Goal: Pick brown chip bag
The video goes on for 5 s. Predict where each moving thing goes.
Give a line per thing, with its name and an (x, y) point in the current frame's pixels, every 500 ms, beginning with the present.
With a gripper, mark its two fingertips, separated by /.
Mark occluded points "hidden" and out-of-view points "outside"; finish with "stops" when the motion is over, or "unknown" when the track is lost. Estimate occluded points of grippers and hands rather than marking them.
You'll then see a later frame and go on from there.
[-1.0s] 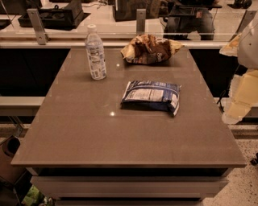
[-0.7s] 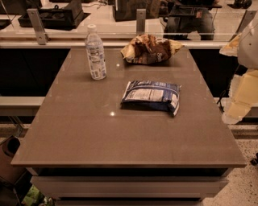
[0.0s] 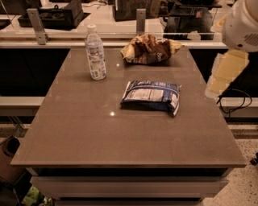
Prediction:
robot gripper: (211, 95)/(210, 84) (190, 69)/(190, 57) (175, 60)/(176, 49) (165, 58)/(166, 47) (159, 60)/(161, 49) (153, 63)/(156, 51) (148, 66)/(151, 54) (145, 66)/(148, 54) (141, 66)/(146, 54) (142, 65)/(146, 54) (143, 63)/(146, 55)

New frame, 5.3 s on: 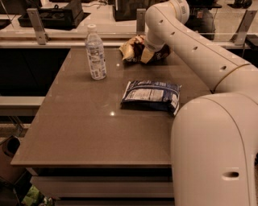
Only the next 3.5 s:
brown chip bag: (148, 49) (148, 49) (148, 49) (149, 47) (152, 40) (157, 32) (160, 24) (162, 17)
robot gripper: (144, 62)/(146, 55) (144, 61)/(146, 55) (144, 61)/(146, 56) (145, 59)/(146, 54) (149, 50)/(150, 45) (152, 42)/(154, 37) (155, 35)/(156, 30) (157, 28)/(158, 24)

